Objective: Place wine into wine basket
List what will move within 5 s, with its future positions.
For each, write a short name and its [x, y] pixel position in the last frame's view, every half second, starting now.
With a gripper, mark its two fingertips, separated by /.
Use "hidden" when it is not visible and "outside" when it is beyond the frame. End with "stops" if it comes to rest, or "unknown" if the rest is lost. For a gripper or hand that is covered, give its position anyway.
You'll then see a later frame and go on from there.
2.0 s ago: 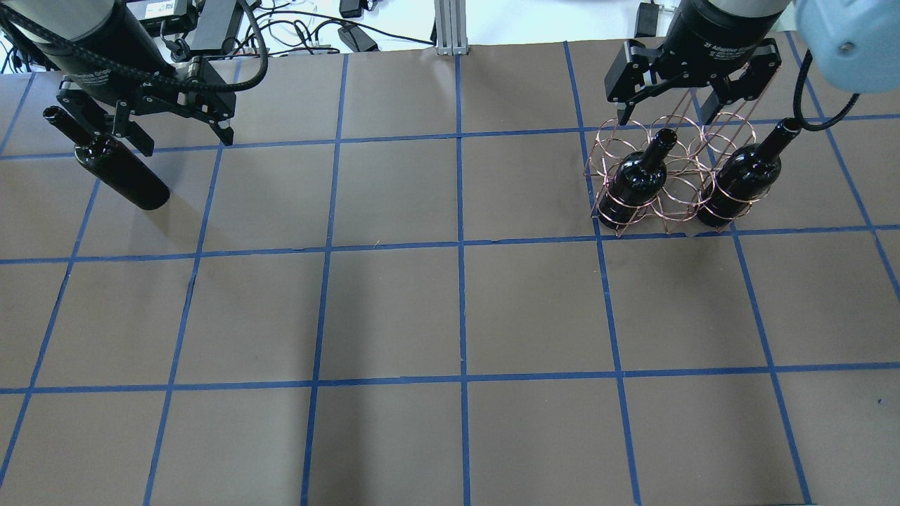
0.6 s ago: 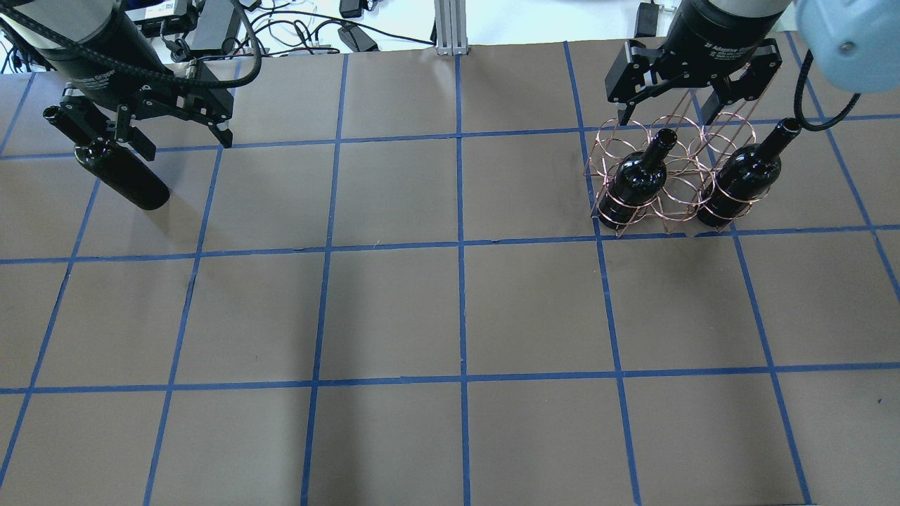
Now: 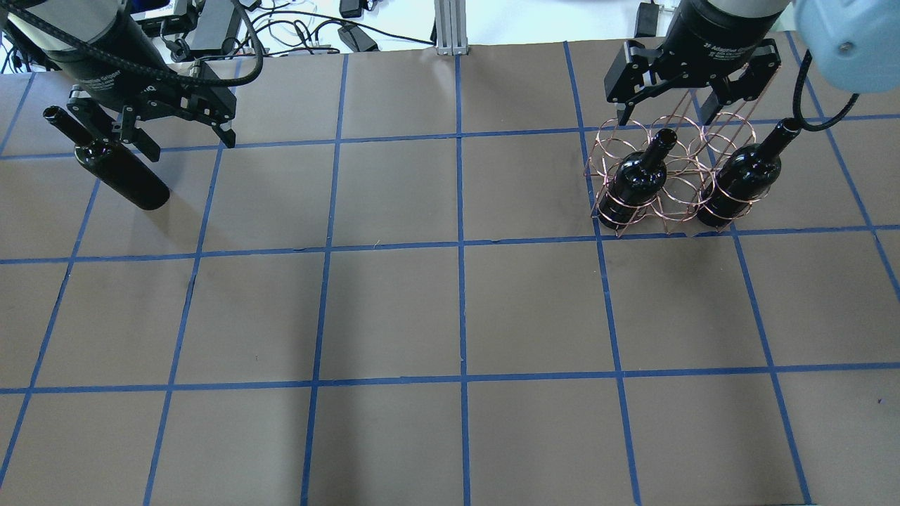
robot's left gripper: [160, 156]/[230, 142] [121, 144]/[190, 130] [39, 132]/[105, 123] outside/[51, 113] [17, 122]/[72, 123] [40, 126]/[88, 126] [56, 129]/[95, 128] [58, 127]/[92, 126] [57, 128]/[92, 127] [65, 131]/[92, 130] [74, 133]/[91, 133]

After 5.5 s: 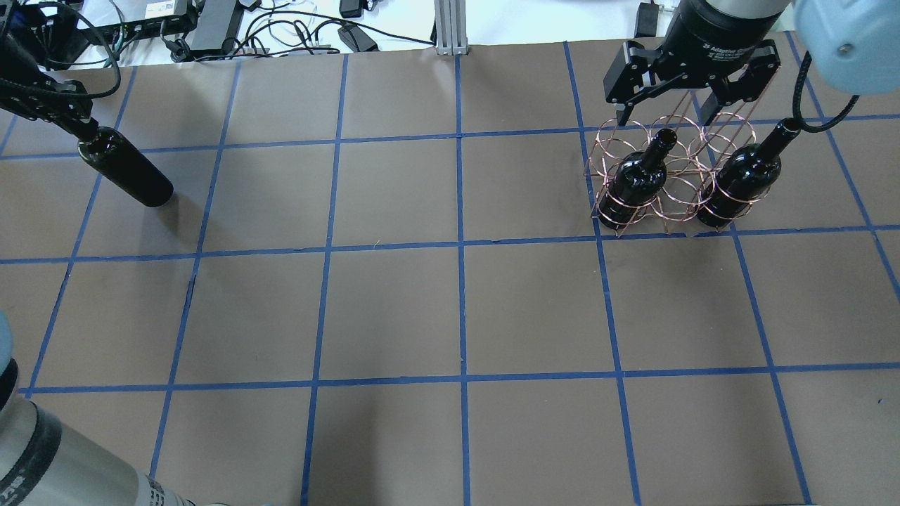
dark wine bottle: [121, 162] [178, 148] [273, 168] [339, 206] [371, 262] [375, 265] [381, 272] [388, 282] [386, 279] stops
robot's left gripper: [76, 127]/[94, 126] [131, 107]/[151, 105] [234, 119]/[254, 115] [326, 181]/[347, 175] [347, 227]/[368, 222] [349, 230]/[370, 226] [352, 234]/[374, 230] [341, 234]/[387, 225] [293, 177]/[360, 164] [166, 118]/[240, 108] [64, 123]/[144, 114]
robot's right gripper: [623, 120]/[700, 119] [623, 120]/[700, 120] [622, 120]/[700, 120] [622, 120]/[700, 120] [623, 120]/[700, 119] [623, 120]/[700, 119] [626, 118]/[704, 116] [628, 113]/[707, 113] [607, 113]/[683, 114] [499, 113]/[574, 124] [385, 155]/[452, 176]

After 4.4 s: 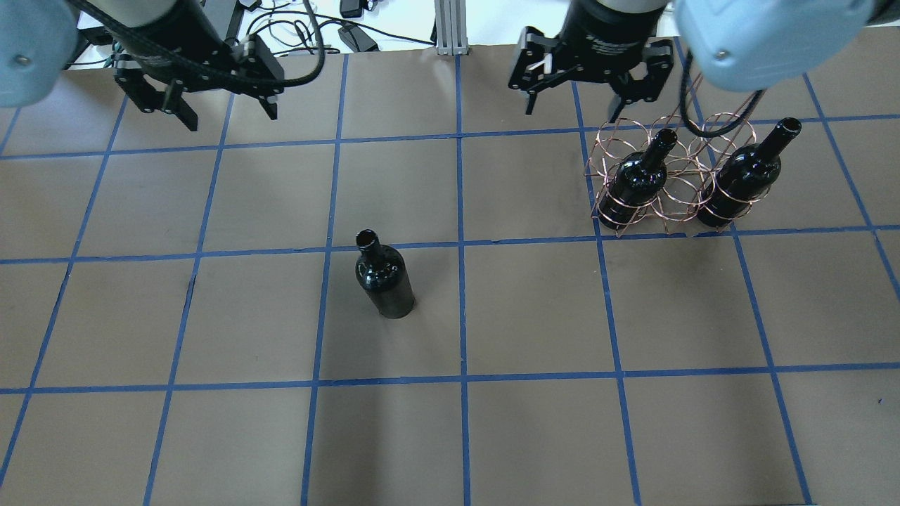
dark wine bottle: [384, 277] [381, 277] [382, 277] [382, 277] [382, 277] [382, 277] [392, 266] [449, 234] [597, 204] [704, 184] [707, 163]
robot's left gripper: [199, 125]/[272, 114] [81, 120]/[160, 112] [45, 125]/[127, 115] [41, 139]/[124, 128] [40, 141]/[123, 130] [40, 146]/[123, 135] [43, 148]/[125, 136] [53, 146]/[134, 135] [112, 158]/[191, 142] [166, 172]/[245, 154] [171, 174]/[250, 157]
robot's right gripper: [534, 110]/[610, 117] [413, 143]/[483, 162] [340, 185]/[402, 206] [337, 222]/[394, 239] [348, 237]/[395, 250] [360, 247]/[386, 254] [364, 241]/[385, 247] [424, 199]/[448, 205] [599, 155]/[627, 158] [746, 131]/[776, 131] [746, 86]/[774, 86]

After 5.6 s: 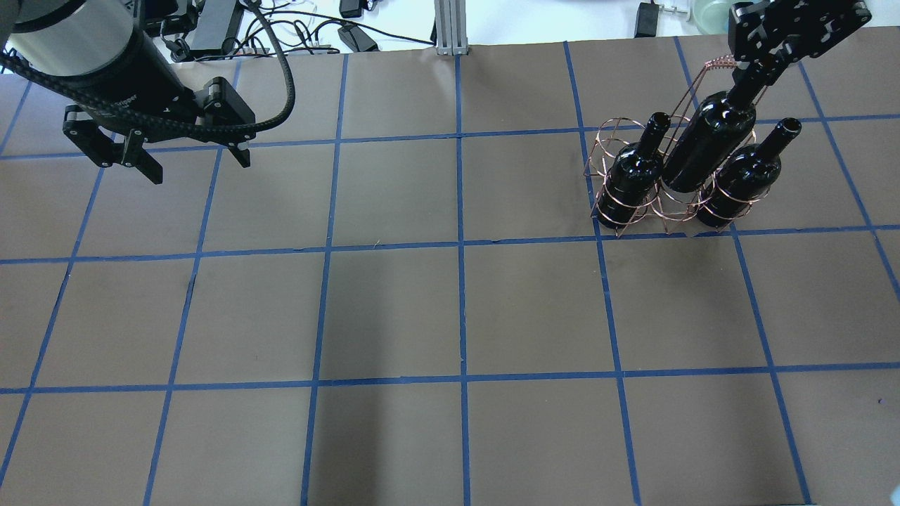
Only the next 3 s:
dark wine bottle: [712, 135] [712, 137] [709, 145] [701, 158] [695, 173] stops
robot's left gripper: [165, 176]/[244, 161] [166, 177]/[245, 161] [167, 181]/[246, 165] [169, 182]/[248, 166] [193, 185]/[269, 165] [193, 181]/[268, 164] [178, 174]/[254, 167]
robot's right gripper: [741, 79]/[767, 78] [741, 82]/[766, 80] [735, 89]/[760, 87] [724, 105]/[747, 103] [719, 101]/[749, 96] [717, 78]/[787, 66] [681, 77]/[760, 67]

